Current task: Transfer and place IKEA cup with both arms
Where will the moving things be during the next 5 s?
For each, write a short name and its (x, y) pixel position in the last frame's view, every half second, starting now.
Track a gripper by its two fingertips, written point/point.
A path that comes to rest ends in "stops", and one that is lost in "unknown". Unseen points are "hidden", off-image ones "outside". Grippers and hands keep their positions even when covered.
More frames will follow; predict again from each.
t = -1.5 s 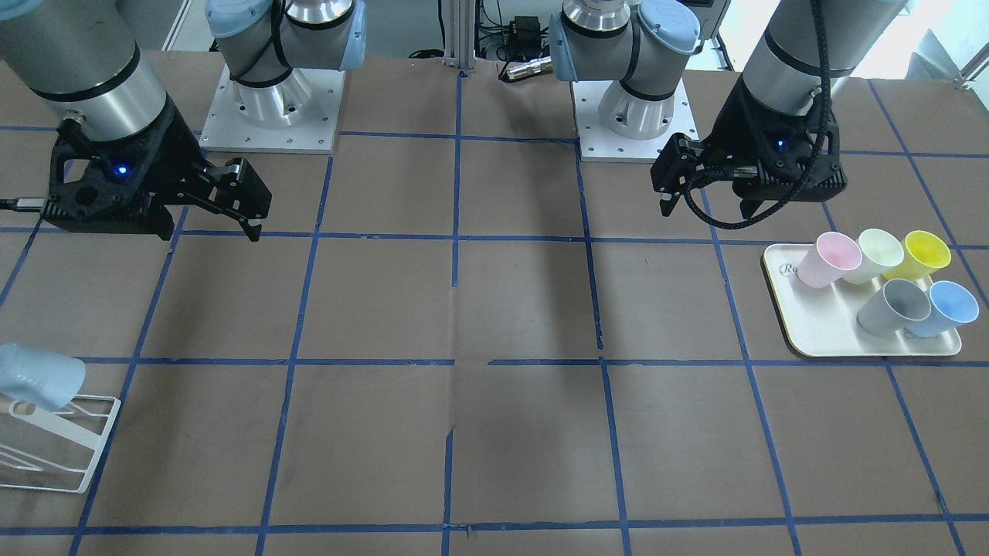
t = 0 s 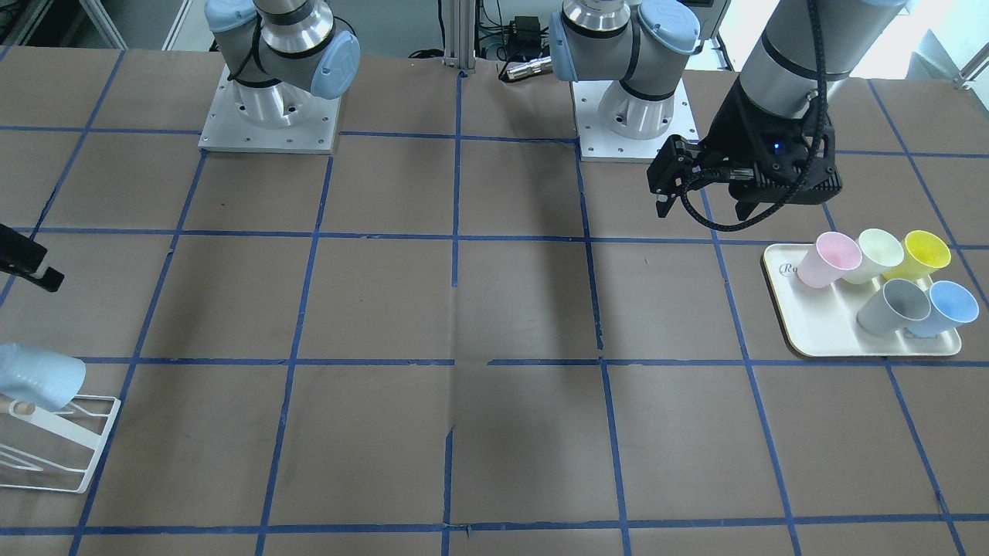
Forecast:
robot's left gripper: (735, 216)/(663, 213) (747, 222)/(676, 220) (682, 238)/(622, 224) (571, 233)/(536, 203) (542, 222)/(522, 188) (530, 226)/(532, 202) (517, 220)/(523, 194) (507, 218)/(509, 177) (510, 220)/(513, 179) (510, 220)/(514, 180) (508, 213)/(511, 170)
robot's right gripper: (57, 284)/outside (13, 311)/outside (14, 337)/outside (10, 354)/outside (19, 363)/(3, 349) (22, 370)/(5, 356) (27, 377)/(7, 364) (35, 378)/(9, 365) (35, 381)/(7, 367) (37, 383)/(10, 369) (38, 382)/(15, 372)

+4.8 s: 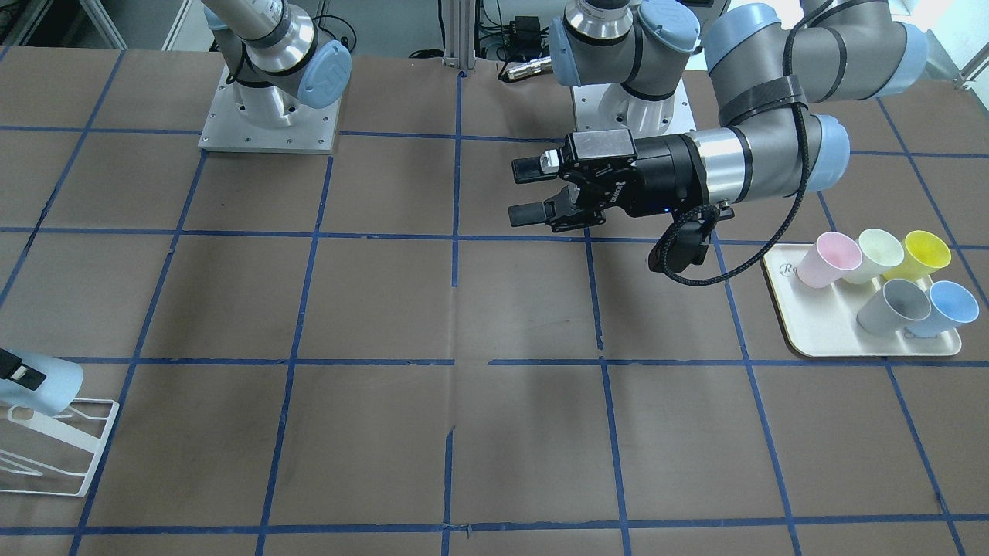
light blue cup: (37, 381) (27, 372) (16, 362) (19, 348) (77, 316) (135, 284) (256, 271) (408, 267) (433, 219) (446, 199) (459, 178)
robot's left gripper: (508, 216)/(512, 175) (509, 212)/(513, 170) (510, 212)/(515, 169) (509, 210)/(517, 165) (509, 207)/(517, 161) (511, 202)/(519, 153) (534, 197)/(554, 147) (538, 179)/(568, 123) (546, 212)/(578, 164) (548, 203)/(584, 150) (532, 185)/(571, 123)
robot's right gripper: (37, 383)/(9, 370) (37, 381)/(15, 372) (23, 372)/outside outside outside (101, 261)/(63, 270) (293, 224)/(259, 261) (411, 230)/(385, 282) (430, 178)/(416, 237) (453, 155)/(439, 212) (458, 147)/(444, 200)

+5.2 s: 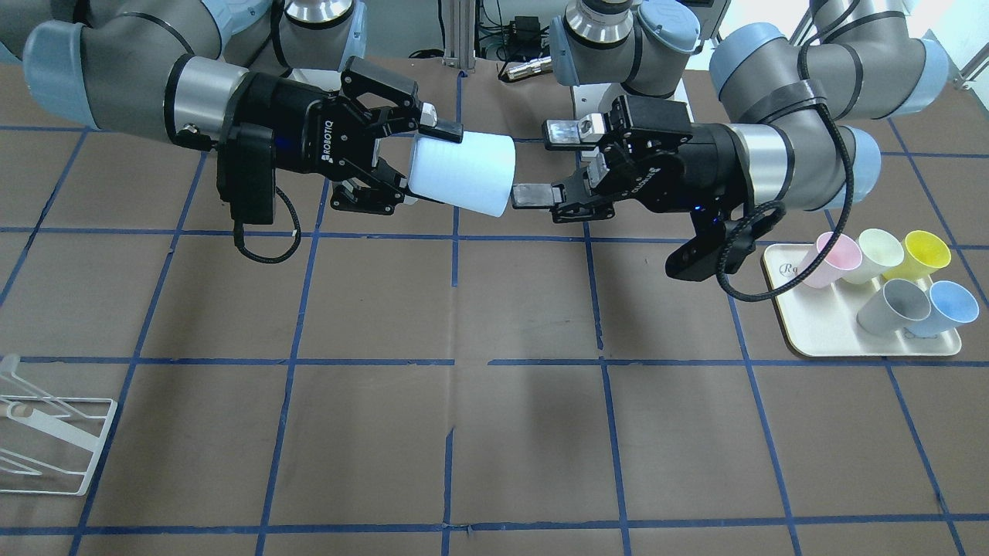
light blue cup: (464, 170) (464, 167) (464, 165) (464, 163) (464, 163) (464, 162) (463, 158) (462, 153) (463, 157) (474, 164) (492, 172)
robot's left gripper: (511, 193)/(542, 136) (497, 204)/(516, 163) (505, 205)/(522, 167) (478, 174)/(489, 132) (457, 157)/(461, 119) (448, 145)/(450, 128) (450, 145)/(451, 130) (452, 145)/(454, 130) (452, 145)/(454, 129) (452, 145)/(454, 130) (461, 148)/(462, 142)
robot's right gripper: (459, 139)/(445, 192) (460, 132)/(446, 186) (460, 131)/(446, 187) (460, 126)/(445, 183) (460, 125)/(445, 183) (460, 126)/(445, 183) (460, 121)/(445, 178) (460, 114)/(445, 172) (459, 107)/(442, 174) (451, 94)/(432, 174) (405, 109)/(388, 191)

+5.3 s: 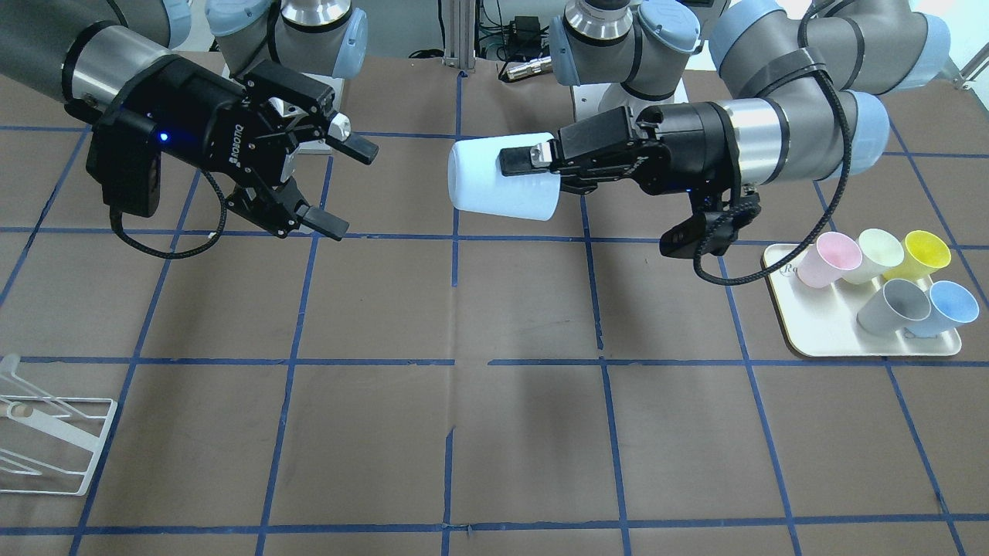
light blue cup: (504, 178) (587, 217) (671, 257) (748, 290) (794, 299) (840, 307) (866, 312) (861, 311) (855, 309) (849, 308) (845, 307)
robot's left gripper: (502, 167)/(503, 166) (598, 244)/(598, 243) (656, 299)/(655, 299) (735, 282)/(733, 282) (821, 261)/(819, 260) (845, 287)/(843, 287) (850, 305)/(848, 305) (845, 306)/(843, 306) (837, 309)/(829, 308) (861, 301)/(818, 296) (880, 271)/(821, 268)
robot's right gripper: (370, 165)/(344, 232) (312, 252)/(262, 278) (268, 235)/(193, 224) (255, 240)/(177, 222) (246, 242)/(167, 224) (260, 236)/(180, 226) (266, 236)/(187, 228) (268, 228)/(190, 219) stops

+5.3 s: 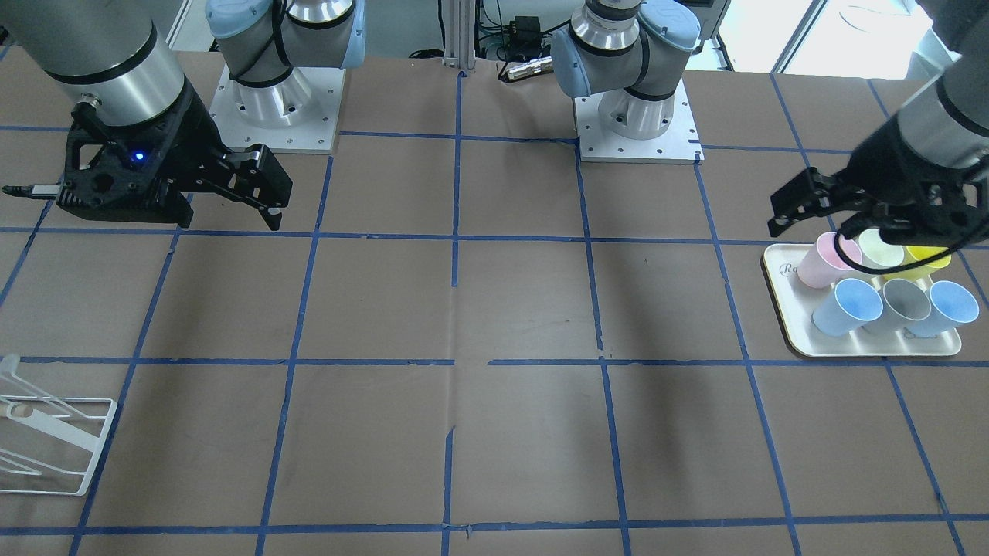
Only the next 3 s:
robot's left gripper: (841, 236)/(775, 234) (744, 208)/(675, 201) (707, 195)/(638, 187) (712, 196)/(642, 187) (715, 207)/(647, 201) stops

